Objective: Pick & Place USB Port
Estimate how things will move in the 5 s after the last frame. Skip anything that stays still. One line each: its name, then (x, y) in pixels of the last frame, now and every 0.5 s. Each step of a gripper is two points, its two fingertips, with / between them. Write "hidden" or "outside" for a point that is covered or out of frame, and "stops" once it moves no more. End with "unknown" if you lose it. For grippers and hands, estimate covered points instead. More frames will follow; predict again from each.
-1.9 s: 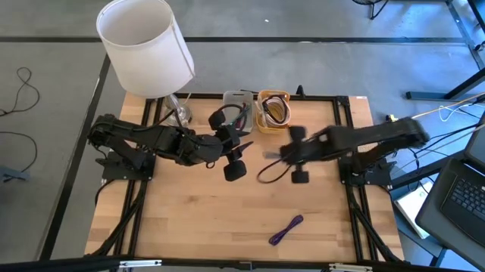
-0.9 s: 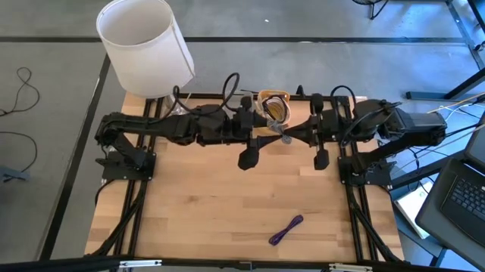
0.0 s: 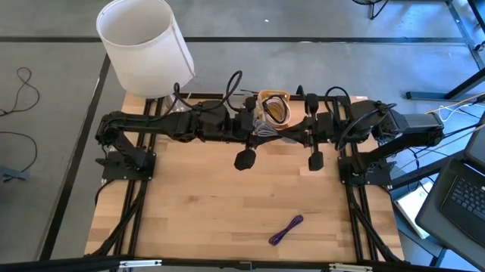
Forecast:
grey coiled cable: (274, 131) (274, 132) (271, 137) hidden (236, 116) (236, 119) (238, 119) (239, 117) stops
robot's left gripper: (281, 134)/(281, 135) (281, 134)/(281, 135) (273, 141)/(274, 142) (271, 144)/(272, 144) (249, 105)/(250, 105) (245, 114)/(245, 115) (243, 115)/(243, 116) (241, 113)/(246, 117) (268, 106)/(272, 110) (293, 157)/(292, 164) (280, 154)/(279, 162)
robot's right gripper: (278, 133)/(278, 133) (279, 131)/(279, 124) (310, 123)/(315, 105) (322, 125)/(328, 111) (322, 125)/(327, 112) (320, 126)/(326, 114) (320, 127)/(325, 115) (320, 127)/(325, 115) (320, 128)/(325, 115) (327, 162)/(327, 150) (309, 210)/(307, 199)

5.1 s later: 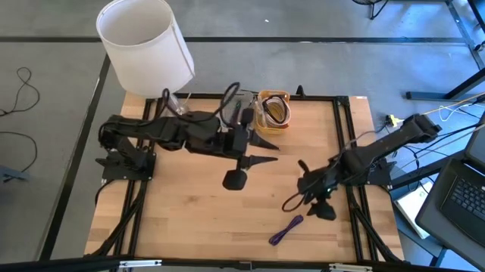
purple coiled cable: (286, 230) (286, 230) (284, 229) (294, 173) (300, 128) (294, 114) (284, 119) (281, 121) (279, 123) (271, 126) (256, 141)
robot's left gripper: (278, 150)/(277, 158) (278, 135)/(278, 143) (276, 132)/(276, 140) (262, 126)/(264, 132) (269, 121)/(270, 127) (291, 116)/(291, 129) (292, 115)/(292, 130) (290, 124)/(290, 125) (290, 125)/(290, 126) (280, 131)/(280, 132) (263, 154)/(264, 155)
robot's right gripper: (308, 215)/(305, 204) (298, 225)/(293, 215) (294, 223)/(293, 218) (310, 181)/(310, 181) (309, 133)/(309, 133) (303, 124)/(303, 124) (288, 129)/(288, 129) (287, 127)/(287, 127) (291, 129)/(293, 116) (317, 117)/(327, 97) (320, 117)/(328, 99)

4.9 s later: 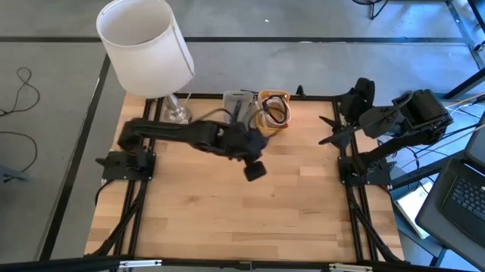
purple coiled cable: (256, 141) hidden hidden hidden (237, 117) stops
robot's left gripper: (261, 153)/(261, 154) (259, 124)/(259, 124) (251, 104)/(251, 104) (248, 112)/(248, 113) (243, 112)/(243, 113) (240, 112)/(246, 115) (241, 102)/(249, 107) (265, 107)/(271, 113) (285, 141)/(285, 141) (245, 170)/(245, 170) (192, 154)/(192, 154)
robot's right gripper: (320, 117)/(329, 98) (319, 120)/(327, 103) (319, 121)/(327, 104) (318, 124)/(326, 107) (318, 125)/(325, 108) (318, 127)/(325, 110) (318, 127)/(325, 110) (318, 127)/(325, 111) (314, 134)/(319, 117) (262, 157)/(262, 156) (277, 138)/(277, 138)

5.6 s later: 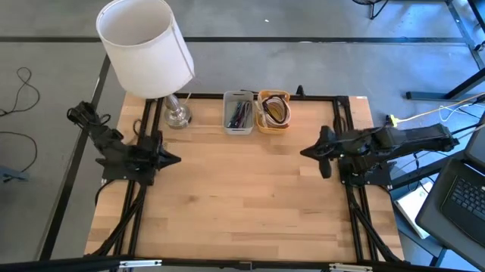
robot's left gripper: (182, 160)/(182, 160) (188, 169)/(188, 169) (192, 156)/(192, 156) (197, 152)/(197, 152) (198, 152)/(198, 152) (198, 149)/(198, 149) (198, 149)/(198, 149) (197, 148)/(197, 149) (192, 147)/(192, 147) (192, 154)/(192, 154) (192, 155)/(192, 155)
robot's right gripper: (301, 152)/(301, 152) (291, 154)/(291, 154) (288, 146)/(288, 146) (288, 141)/(288, 141) (290, 151)/(290, 151) (291, 150)/(291, 150) (291, 148)/(292, 146) (292, 146)/(293, 143) (306, 135)/(307, 133) (315, 134)/(316, 131) (314, 135)/(314, 133)

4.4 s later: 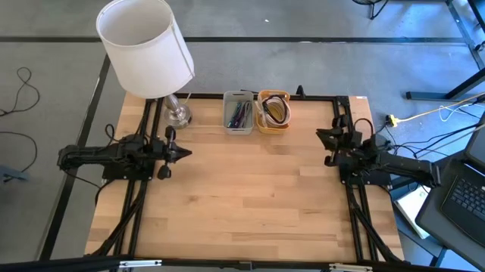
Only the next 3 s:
robot's right gripper: (316, 132)/(317, 129) (314, 135)/(314, 133) (307, 141)/(307, 139) (303, 148)/(304, 145) stops

